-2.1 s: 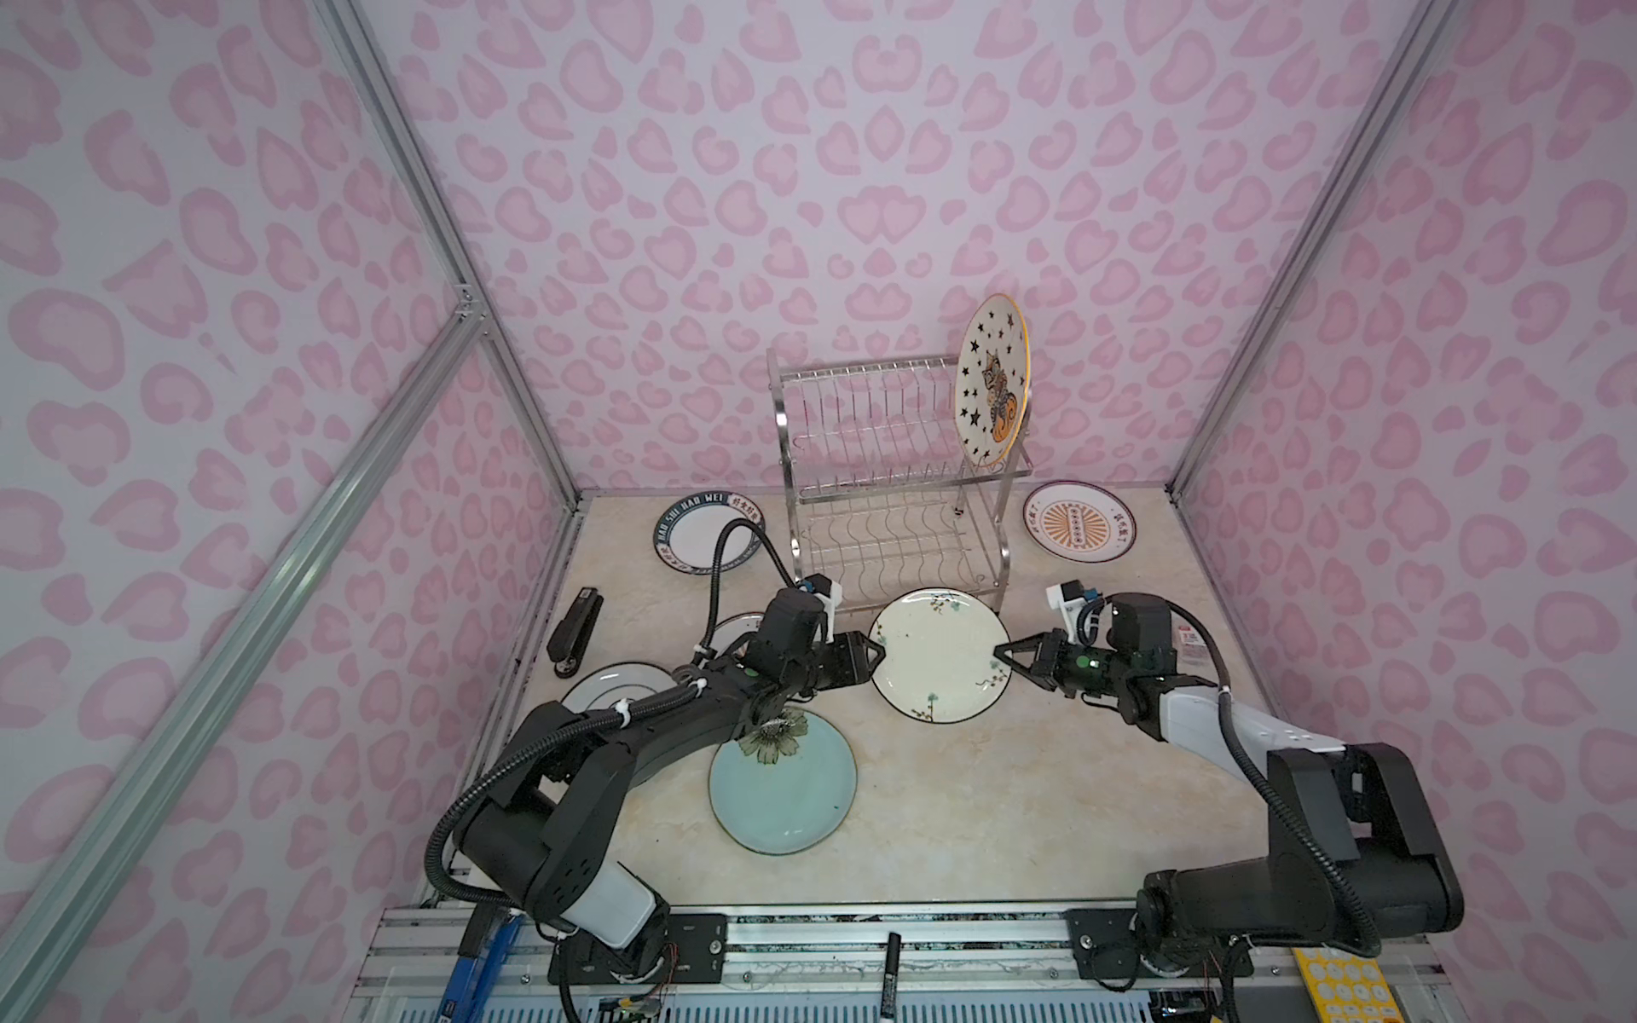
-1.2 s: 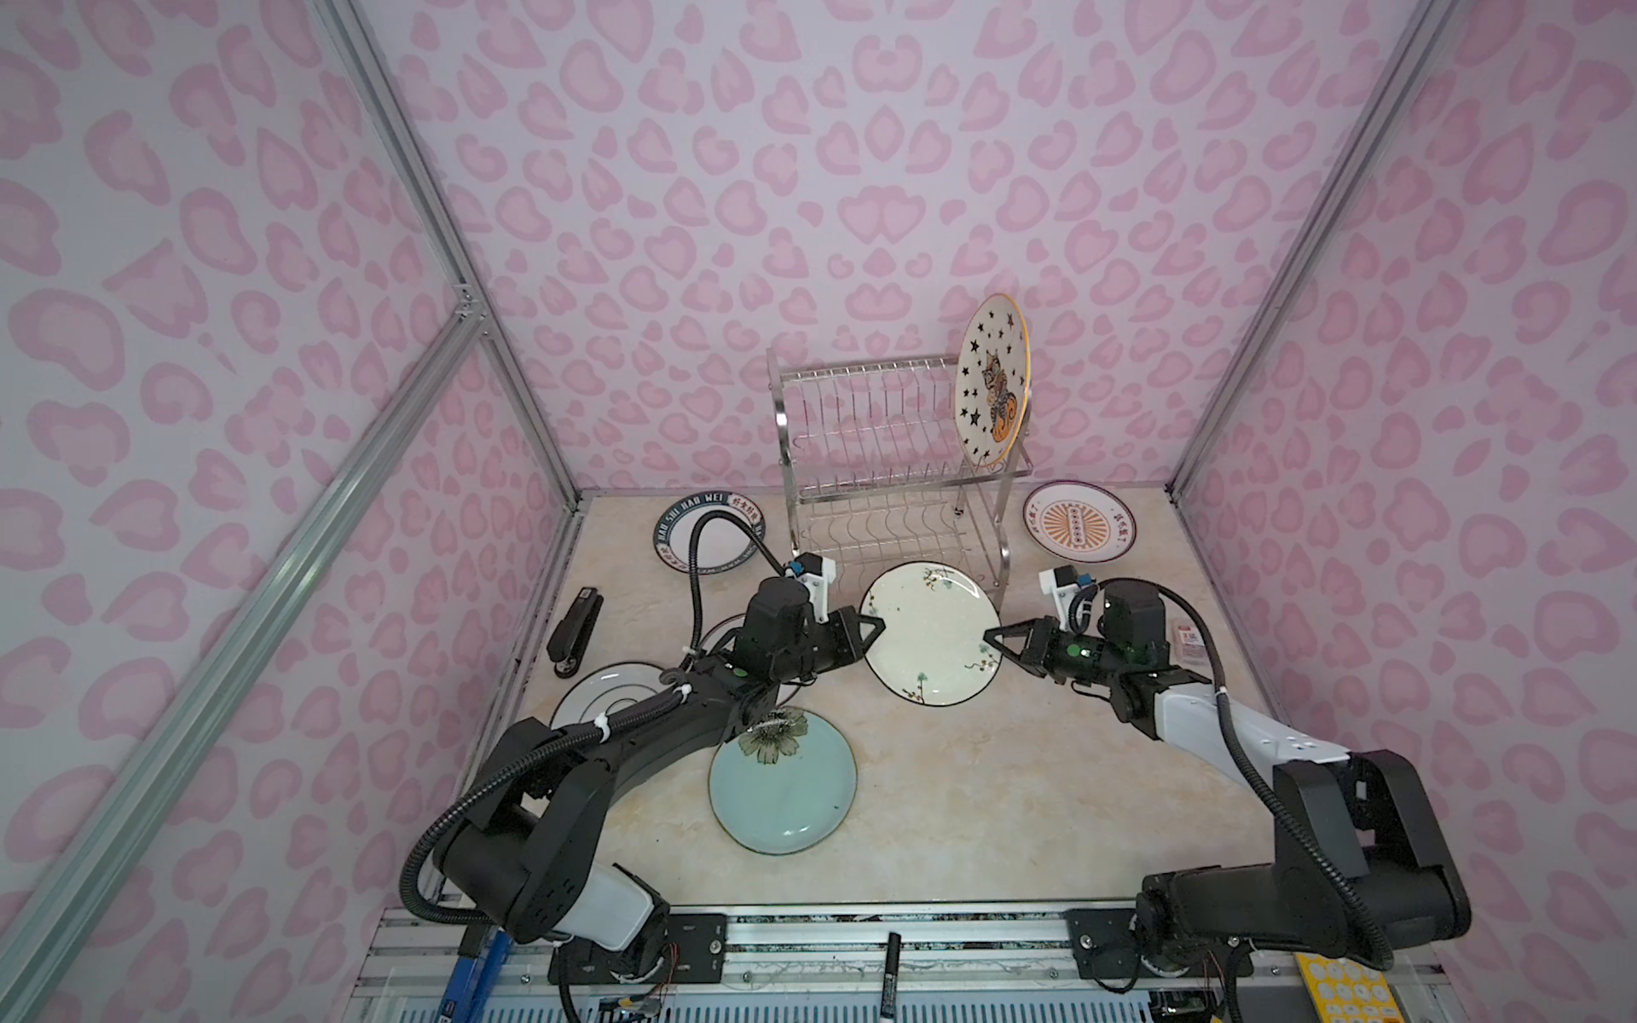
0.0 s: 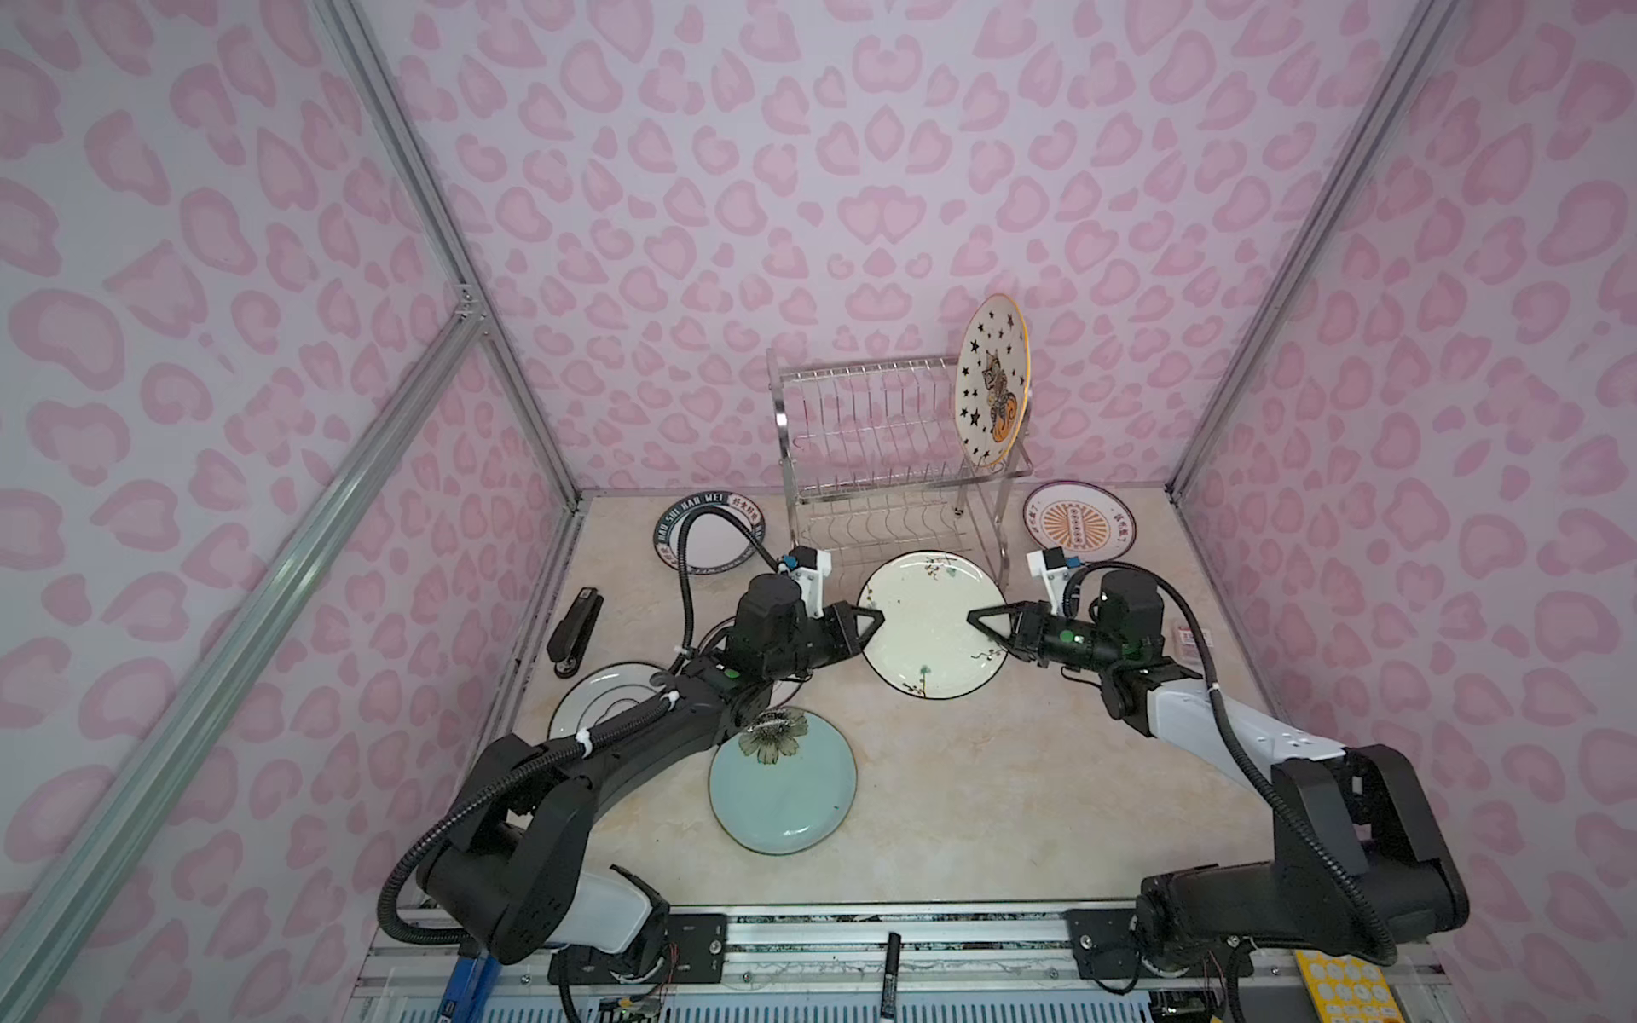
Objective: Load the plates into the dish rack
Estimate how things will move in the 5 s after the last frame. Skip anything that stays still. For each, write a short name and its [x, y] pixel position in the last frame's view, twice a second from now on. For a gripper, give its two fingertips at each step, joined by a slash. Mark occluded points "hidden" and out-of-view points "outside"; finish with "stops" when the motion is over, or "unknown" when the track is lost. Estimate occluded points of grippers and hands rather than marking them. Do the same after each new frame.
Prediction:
white floral plate with dark rim: [931, 624] [953, 598] [985, 528] [991, 437] [969, 397] [946, 358] [958, 356] [956, 373] [958, 386] stops
robot's left gripper: [881, 622]/[886, 620] [870, 627]/[887, 626] [857, 634]/[875, 633] [854, 635]/[872, 634] [849, 638]/[868, 637] [844, 649]/[862, 648] stops
robot's right gripper: [968, 617]/[969, 619] [995, 584]/[997, 585] [1033, 534]/[1034, 534] [1042, 415]/[1045, 415] [997, 352]/[1002, 352] [972, 352]/[977, 351] [985, 352]/[991, 352] [979, 365]/[984, 364] [984, 382]/[989, 382] stops

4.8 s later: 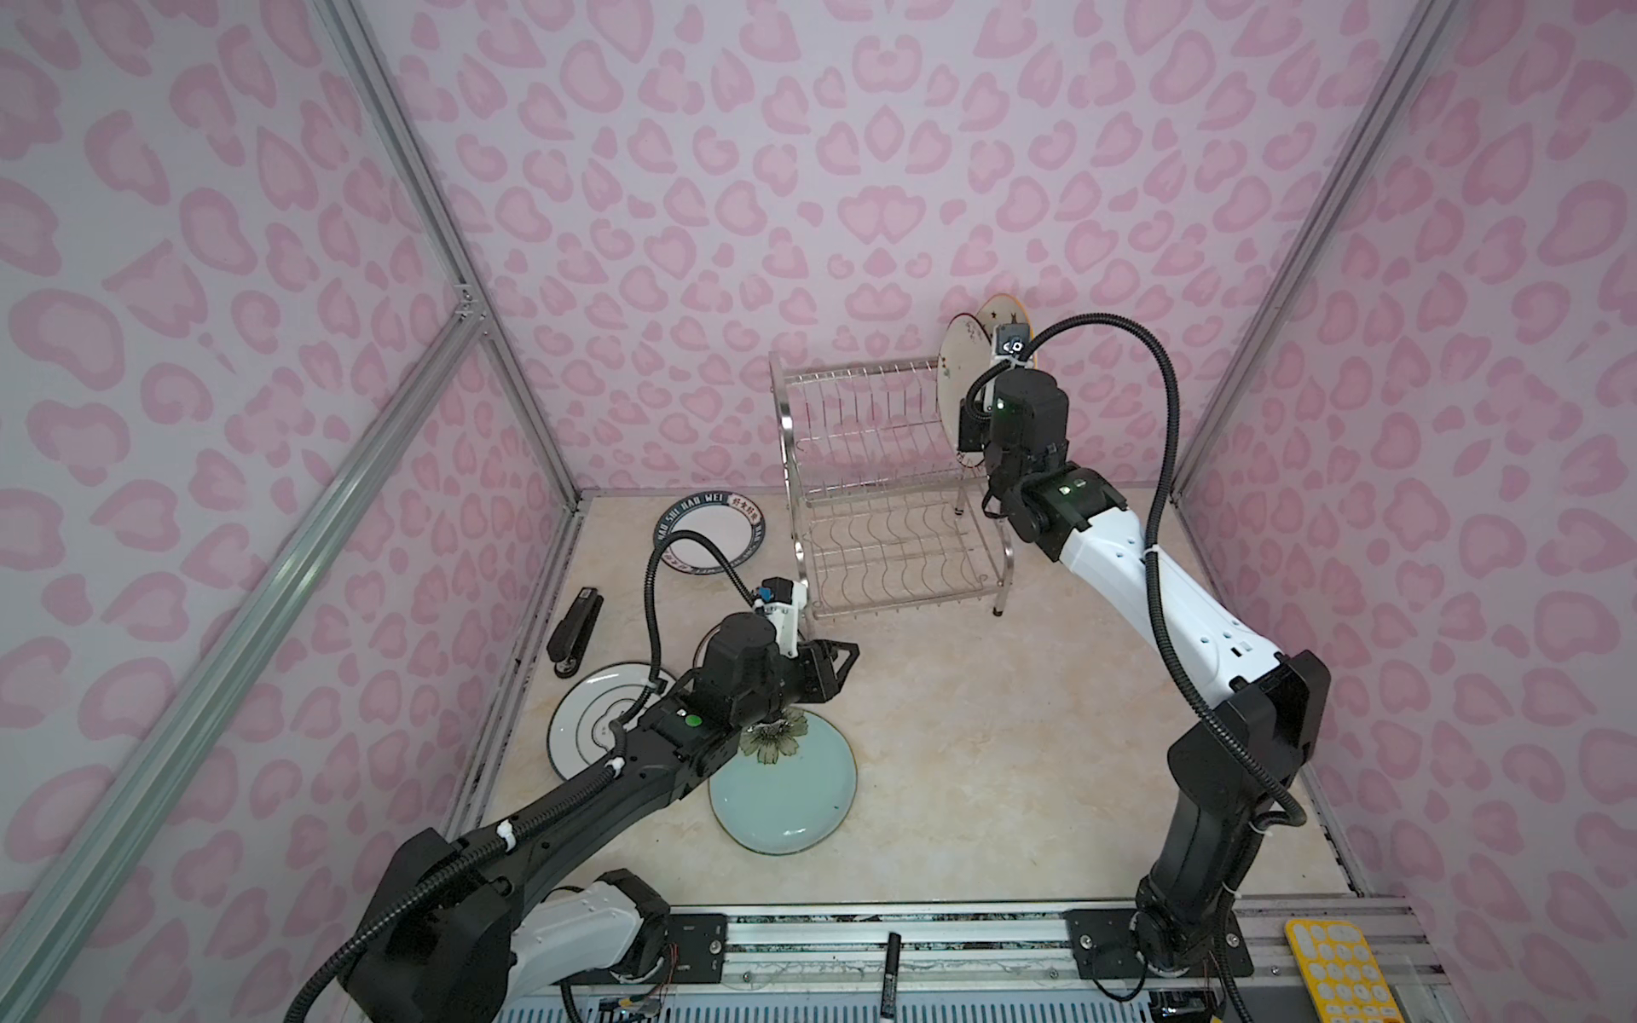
robot's left gripper: [839, 651]/[858, 650] [840, 652]/[858, 651] [843, 654]/[861, 653] [843, 653]/[861, 652] [841, 650]/[860, 648] [808, 632]/[830, 631] [790, 631]/[816, 630] [790, 632]/[817, 632] [796, 645]/[819, 643] stops
robot's right gripper: [994, 384]/[999, 383] [987, 378]/[1007, 378] [986, 375]/[1015, 374] [989, 368]/[1022, 367] [1000, 365]/[1035, 364] [1047, 364]/[1087, 366] [1080, 428]/[1115, 433] [1011, 570]/[1038, 572] [898, 660]/[919, 660] [860, 696]/[881, 695] [840, 713]/[860, 712]

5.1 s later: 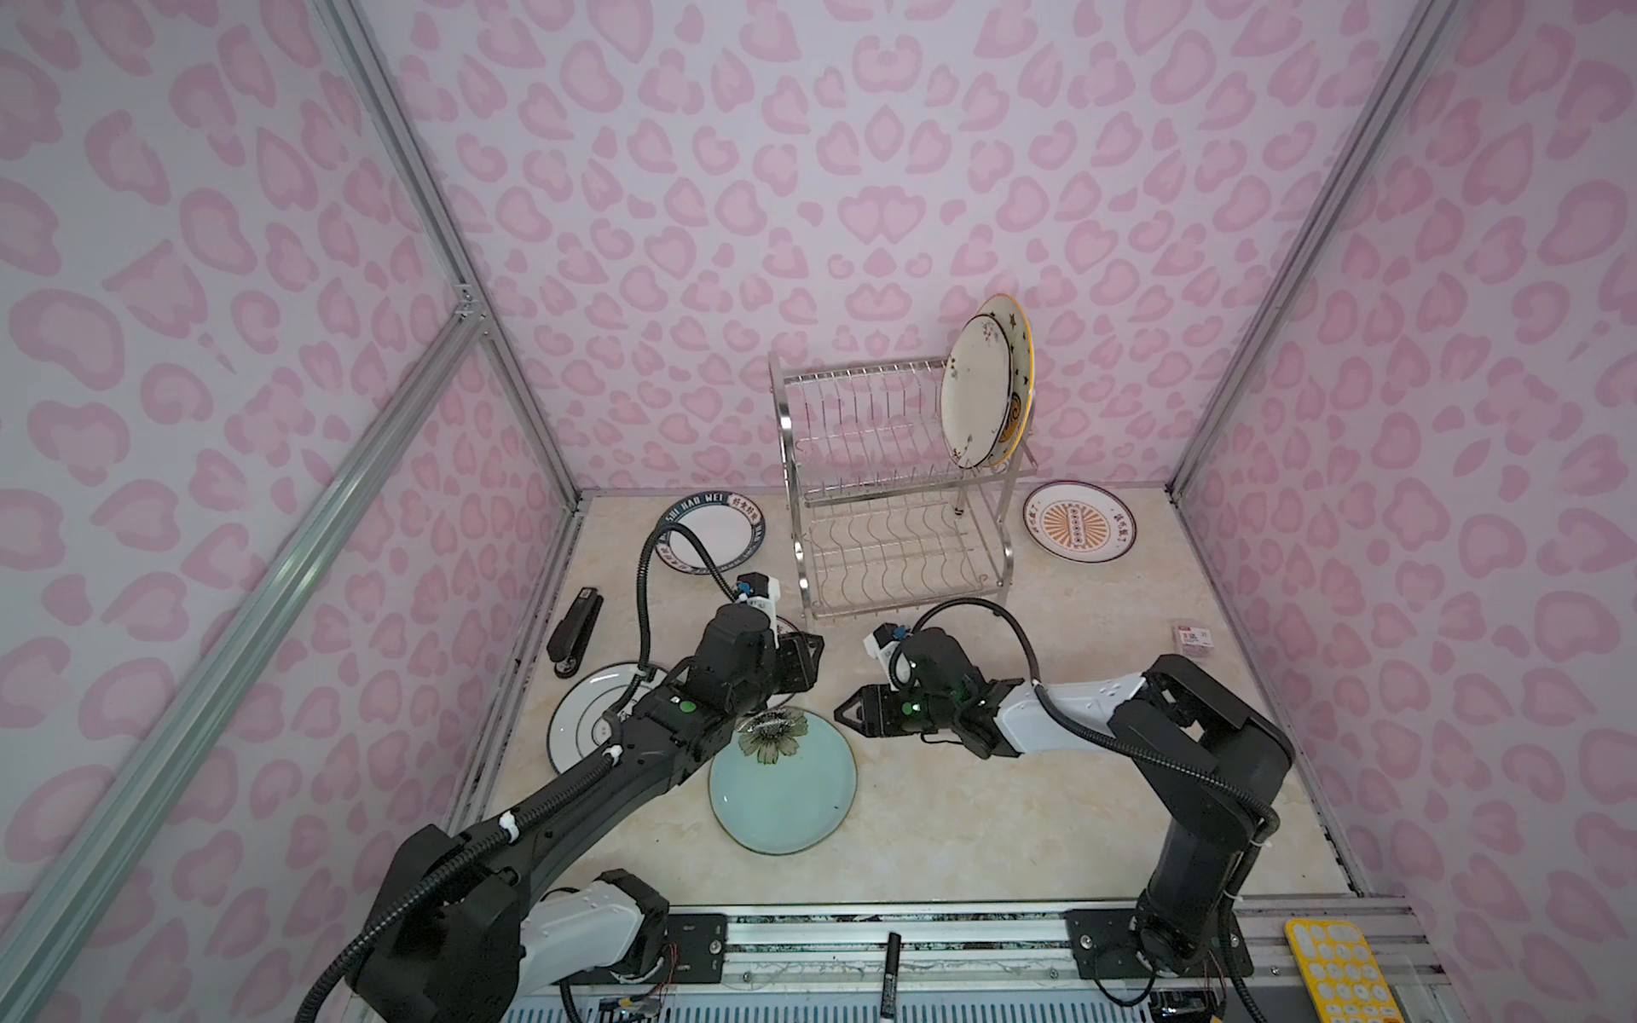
mint green plate with flower: [783, 780] [783, 780] [783, 780] [783, 780] [793, 776] [836, 750] [887, 720] [901, 714] [893, 714] [895, 706] [911, 685]
robot's right gripper: [836, 715]/[855, 714] [825, 730]/[840, 729] [827, 737]/[835, 736] [831, 740]/[835, 740] [845, 738]/[846, 738] [888, 721]/[888, 721] [950, 701]/[951, 701] [956, 700]/[964, 702] [944, 700]/[948, 702] [949, 689]/[950, 689] [963, 667]/[963, 668]

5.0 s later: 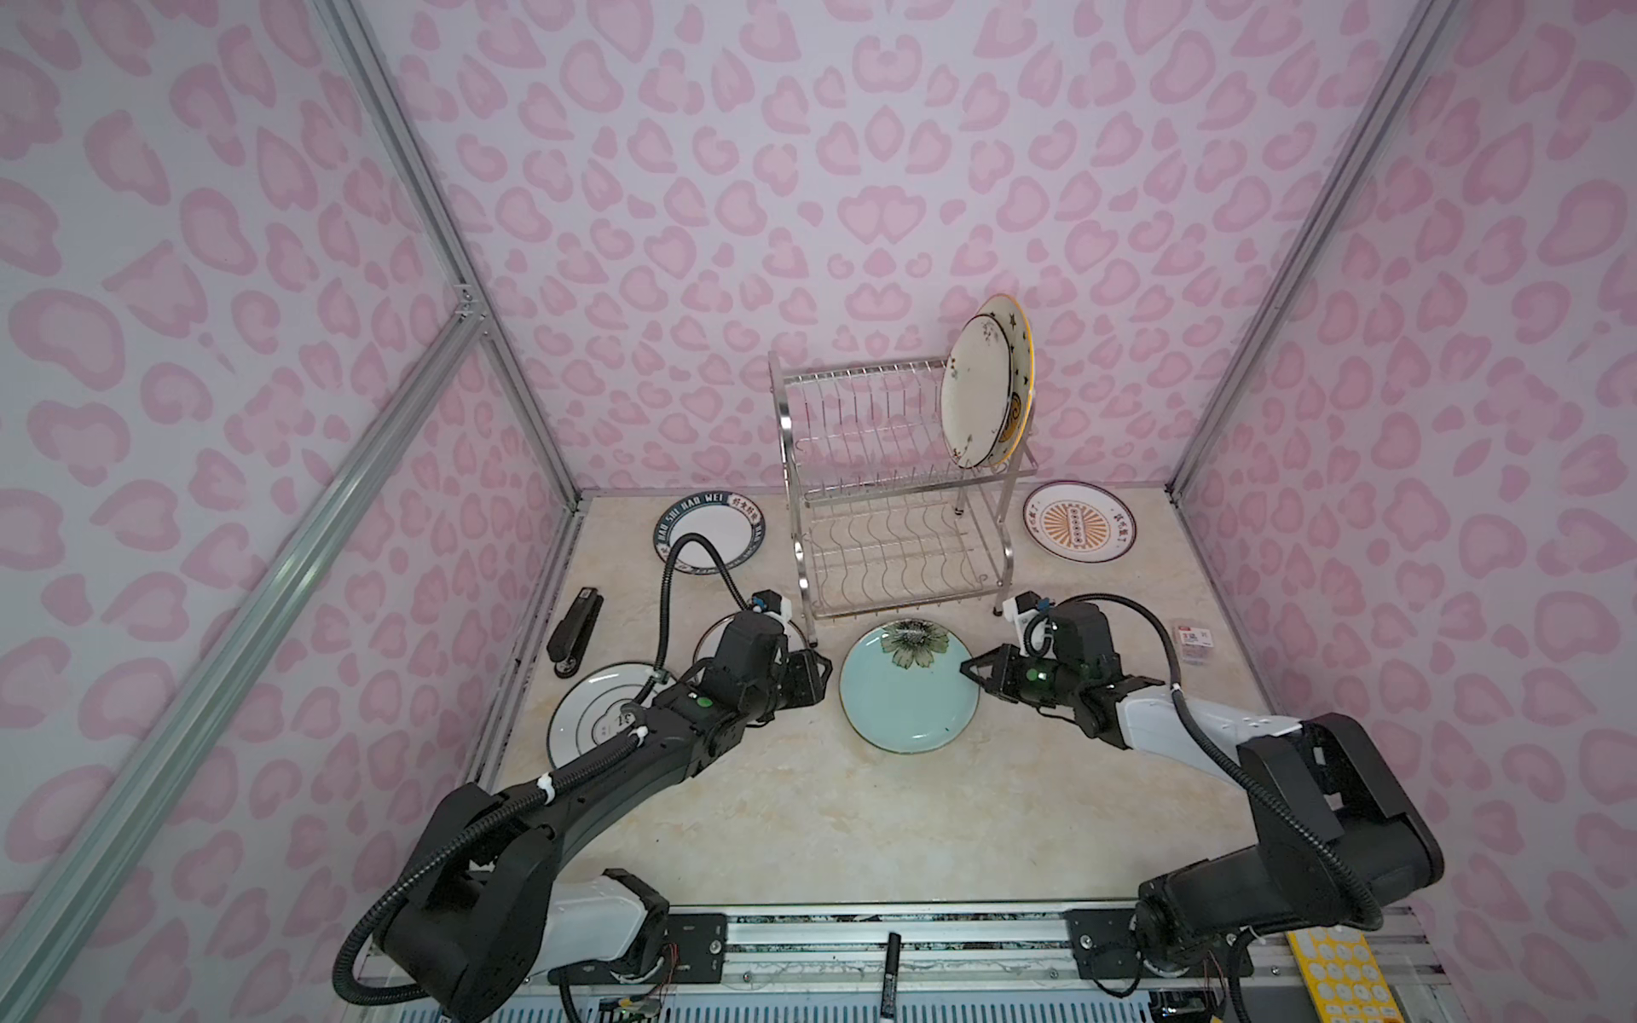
mint green plate with flower: [911, 685] [908, 675] [903, 668] [898, 663] [897, 655] [896, 658] [900, 659] [898, 651] stops
robot's left gripper: [808, 669]/[831, 666] [823, 671]/[844, 668] [831, 667]/[848, 665] [838, 661]/[846, 660] [841, 648]/[843, 647] [844, 649]/[846, 649] [846, 646]/[848, 646] [841, 641]/[843, 640] [839, 638]/[844, 637] [842, 648]/[856, 646] [846, 650]/[860, 648]
robot's right gripper: [963, 667]/[963, 668] [963, 656]/[964, 656] [958, 648]/[958, 649] [950, 648]/[950, 649] [947, 646]/[949, 647] [936, 649]/[944, 653] [924, 646]/[931, 650] [925, 639]/[927, 641] [927, 636]/[929, 638] [930, 633]/[932, 634] [945, 629]/[947, 630]

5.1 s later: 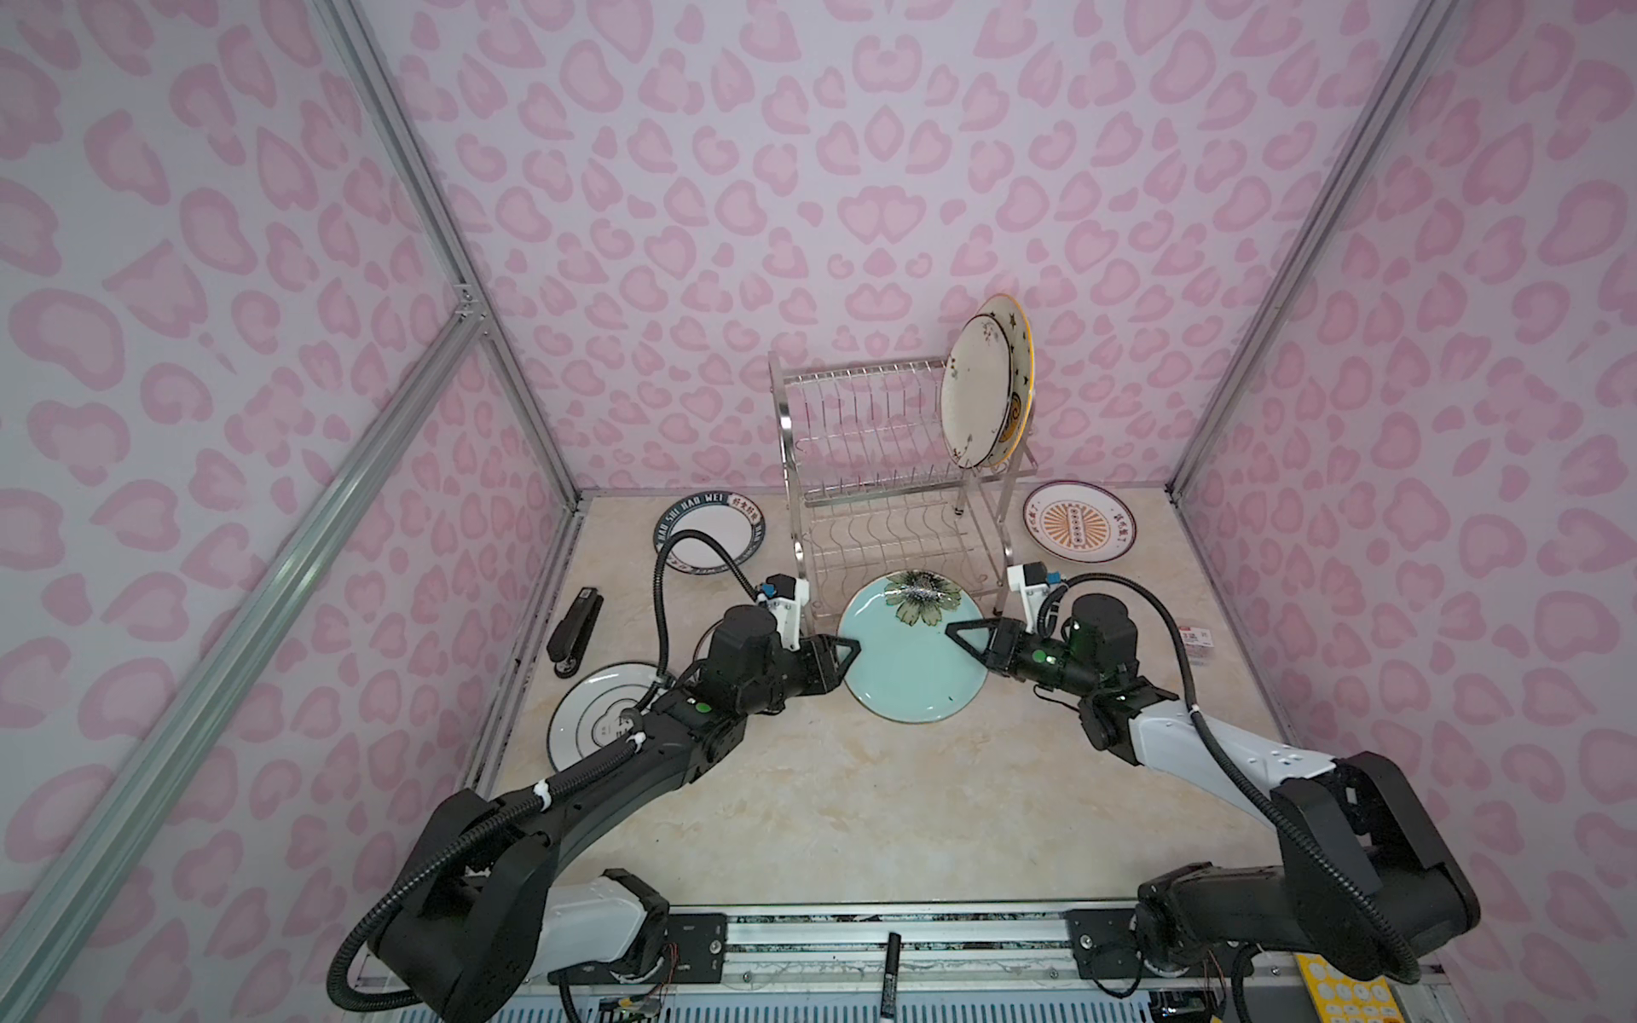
mint green plate with flower: [913, 647] [946, 624] [975, 583] [989, 504] [978, 427] [945, 367] [934, 353] [931, 355] [931, 368] [932, 380] [936, 389]
robot's left gripper: [845, 649]/[860, 647] [842, 648]/[858, 646] [841, 647]/[857, 645] [842, 651]/[858, 649] [839, 644]/[855, 644] [831, 645]/[848, 645] [825, 654]/[842, 654] [820, 657]/[837, 656] stops
robot's right gripper: [949, 628]/[951, 630] [984, 607]/[987, 609] [1015, 568]/[1018, 568] [1037, 497]/[1041, 497] [1030, 416]/[1035, 416] [995, 356]/[1002, 355] [965, 346]/[973, 345] [953, 343]/[962, 342] [956, 356]/[964, 355] [959, 371]/[967, 369] [961, 378]/[969, 377]

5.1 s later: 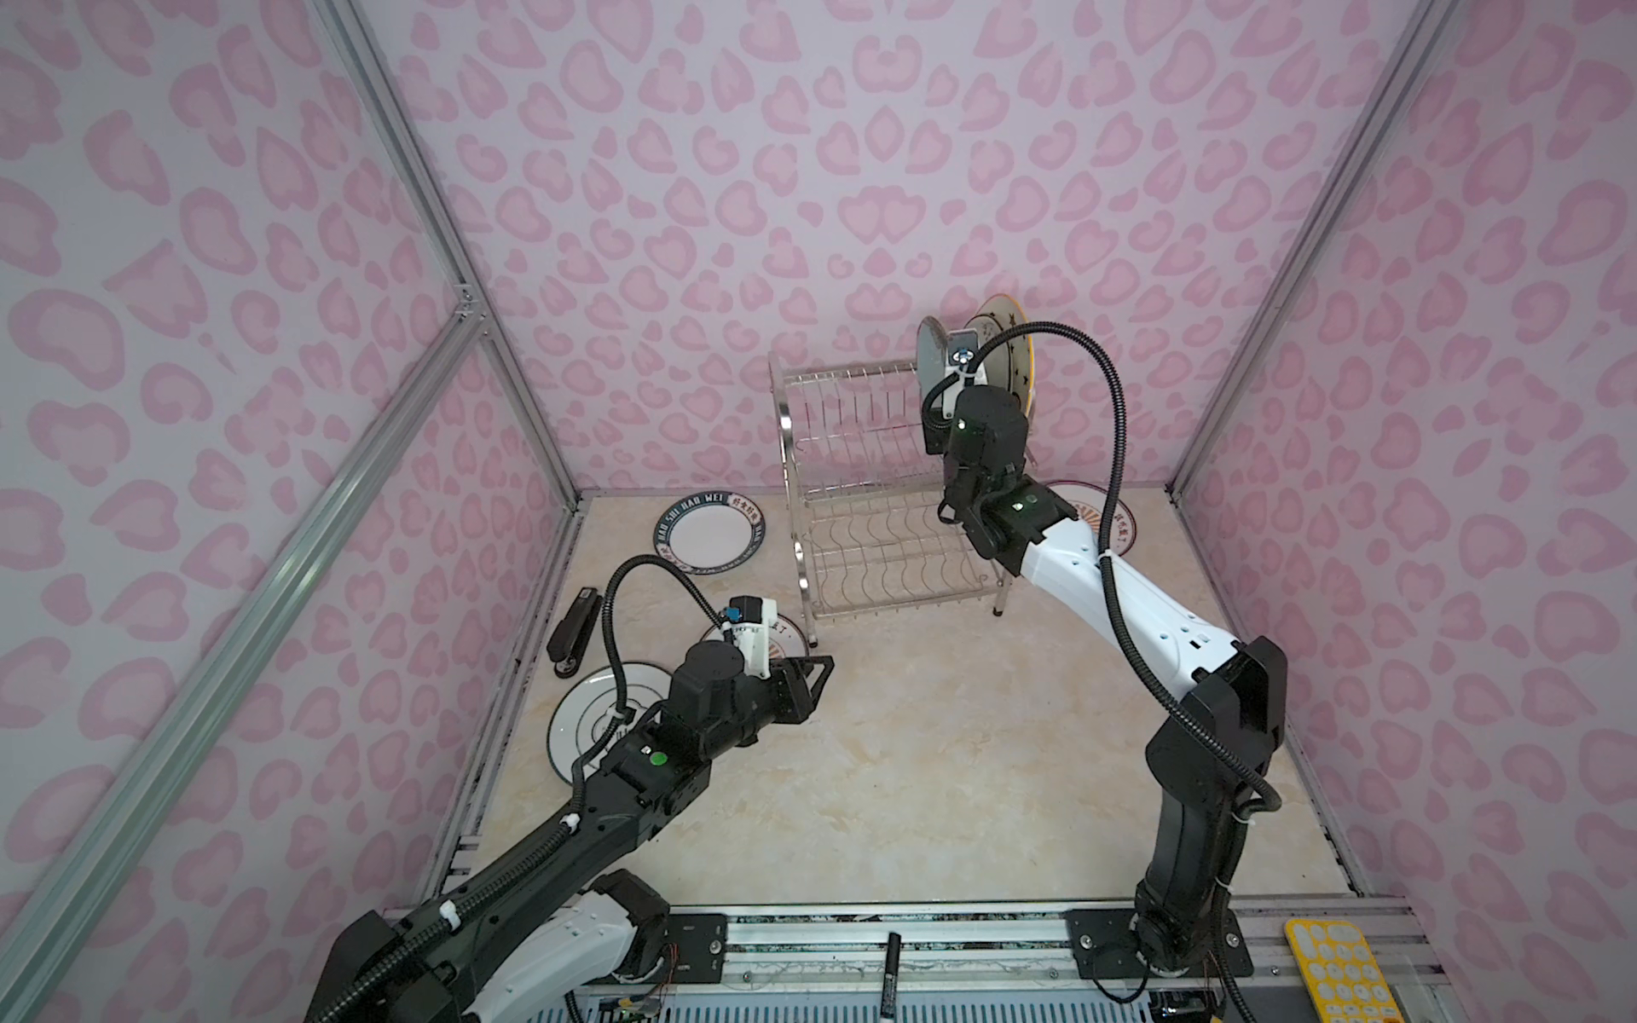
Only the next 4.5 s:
robot's right gripper: [961, 378]/[969, 377] [957, 373]/[977, 372] [958, 363]/[995, 361] [974, 357]/[1020, 353] [1021, 377]/[1077, 372] [1105, 487]/[1153, 494] [1101, 520]/[1140, 531] [1124, 549]/[1154, 568] [1141, 551]/[1161, 572] [1131, 557]/[1147, 579]

